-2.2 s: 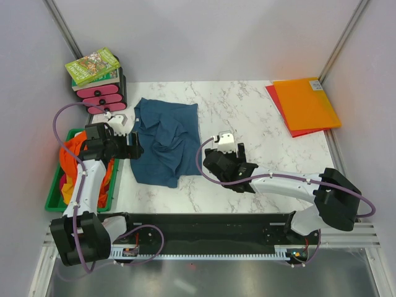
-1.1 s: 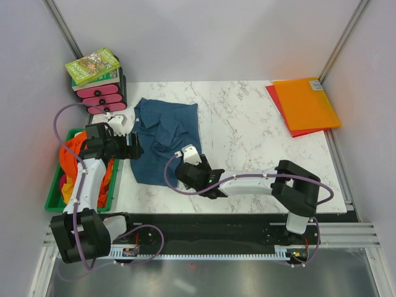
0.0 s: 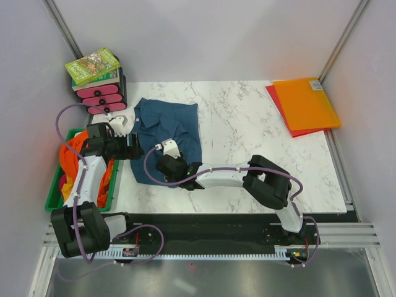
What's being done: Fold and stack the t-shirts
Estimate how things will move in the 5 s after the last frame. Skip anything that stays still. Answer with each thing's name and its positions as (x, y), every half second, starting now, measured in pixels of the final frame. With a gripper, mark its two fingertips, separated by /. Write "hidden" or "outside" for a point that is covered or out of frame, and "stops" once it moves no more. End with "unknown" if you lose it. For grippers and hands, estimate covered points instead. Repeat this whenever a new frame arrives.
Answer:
blue t-shirt: (166, 142) (164, 141) (166, 138) (178, 139) (179, 140) (179, 140) (180, 134) (181, 130) stops
robot's left gripper: (125, 151)/(143, 152) (125, 152)/(143, 152) (125, 151)/(142, 152) (144, 153)/(159, 159) (162, 162)/(172, 173) (165, 174)/(165, 174) (167, 152)/(167, 152) (153, 121)/(160, 124) (156, 130)/(169, 137) (155, 148)/(167, 152) (157, 142)/(167, 144)
robot's right gripper: (167, 172)/(178, 166) (178, 166)/(178, 166) (217, 99)/(217, 99) (229, 125)/(229, 125) (226, 128)/(226, 128) (227, 127)/(227, 127) (231, 131)/(231, 131) (231, 134)/(231, 134) (227, 136)/(227, 136) stops

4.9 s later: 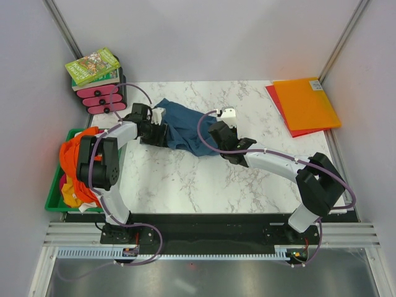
blue t-shirt: (183, 130) (184, 130) (187, 129) (189, 122) (199, 132) (203, 143) (198, 149) (196, 150) stops
robot's left gripper: (156, 143)/(167, 146) (159, 140)/(163, 141) (154, 132)/(154, 132) (126, 124)/(126, 124) (110, 89)/(110, 89) (126, 131)/(126, 131) (124, 124)/(124, 124) (125, 129)/(125, 129) (127, 132)/(127, 132) (128, 135)/(128, 135) (128, 136)/(128, 136)
robot's right gripper: (226, 137)/(226, 137) (226, 137)/(226, 137) (231, 133)/(231, 133) (258, 119)/(258, 119) (268, 91)/(268, 91) (252, 132)/(252, 132) (244, 119)/(253, 120) (231, 142)/(238, 140) (222, 148)/(228, 147) (218, 145)/(224, 144) (222, 148)/(227, 147)

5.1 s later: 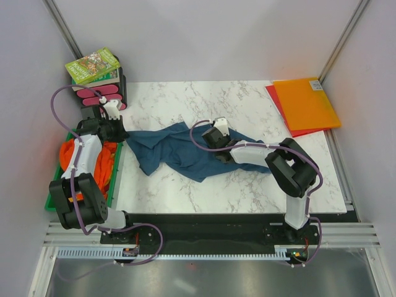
blue t-shirt: (196, 151) (197, 151) (198, 150) (199, 150) (199, 151) (199, 151) (199, 151) (200, 144) (204, 123) (201, 123) (197, 133)
robot's left gripper: (128, 136)/(128, 136) (128, 136)/(128, 136) (128, 136)/(128, 136) (128, 137)/(128, 137) (129, 137)/(129, 137) (129, 137)/(129, 137) (129, 137)/(129, 137) (126, 130)/(126, 130) (102, 76)/(102, 76) (86, 70)/(86, 70) (46, 104)/(46, 104)
robot's right gripper: (223, 149)/(228, 148) (229, 148)/(229, 148) (231, 132)/(231, 132) (229, 141)/(236, 141) (228, 144)/(236, 143) (230, 142)/(230, 142) (233, 143)/(234, 143) (245, 121)/(245, 121) (295, 84)/(295, 84) (324, 81)/(324, 81) (371, 95)/(371, 95)

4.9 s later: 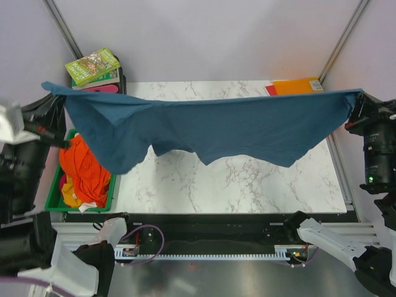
blue t-shirt: (198, 126) (194, 152) (197, 169) (200, 147) (196, 128) (184, 98) (193, 143) (201, 148) (185, 115) (180, 144) (200, 169)
robot's left gripper: (62, 86)/(62, 86) (43, 108)/(43, 108) (104, 83)/(104, 83) (122, 85)/(122, 85) (122, 70)/(122, 70) (63, 58)/(63, 58) (57, 88)/(57, 88) (123, 75)/(123, 75) (109, 55)/(109, 55) (24, 103)/(24, 103) (124, 94)/(124, 94)
robot's right gripper: (359, 88)/(359, 88) (372, 98)/(372, 98) (291, 108)/(291, 108) (275, 103)/(275, 103) (274, 83)/(274, 83) (337, 58)/(337, 58) (344, 77)/(344, 77) (283, 92)/(283, 92) (283, 73)/(283, 73) (354, 68)/(354, 68) (284, 97)/(284, 97)

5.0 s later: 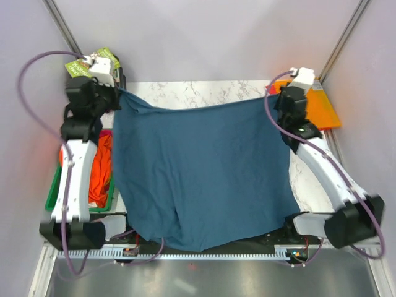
blue t-shirt: (200, 170) (202, 155) (201, 140) (200, 139) (201, 143) (201, 148) (200, 153) stops
robot's left gripper: (120, 91)/(120, 91) (138, 89)/(138, 89) (140, 70)/(140, 70) (143, 73)/(143, 73) (138, 80)/(138, 80) (137, 104)/(137, 104) (138, 130)/(138, 130) (141, 141)/(141, 141) (138, 140)/(142, 140) (134, 112)/(145, 114) (138, 125)/(148, 126)
robot's right gripper: (286, 95)/(286, 95) (270, 100)/(270, 100) (275, 96)/(275, 96) (273, 95)/(273, 95) (275, 92)/(275, 92) (274, 113)/(274, 113) (275, 121)/(275, 121) (274, 129)/(274, 129) (271, 130)/(275, 131) (263, 108)/(265, 109) (267, 122)/(270, 123)

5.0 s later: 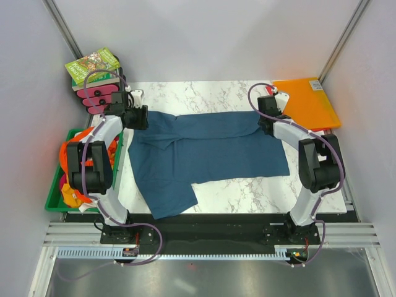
blue t-shirt: (200, 153) (200, 153) (200, 153) (199, 151) (197, 148) (197, 147) (197, 147) (198, 147) (199, 145) stops
robot's left gripper: (138, 125)/(148, 126) (137, 129)/(147, 130) (143, 126)/(151, 126) (144, 123)/(151, 123) (137, 105)/(147, 107) (141, 111)/(150, 112) (148, 115)/(148, 115) (151, 123)/(151, 123) (153, 117)/(153, 117) (149, 115)/(153, 115) (147, 107)/(154, 108)
robot's right gripper: (267, 122)/(270, 123) (273, 124)/(279, 127) (251, 110)/(255, 111) (246, 120)/(251, 121) (239, 113)/(244, 115) (238, 110)/(243, 113) (242, 114)/(248, 116) (244, 115)/(249, 117) (247, 120)/(253, 122) (248, 109)/(256, 112) (262, 116)/(264, 117)

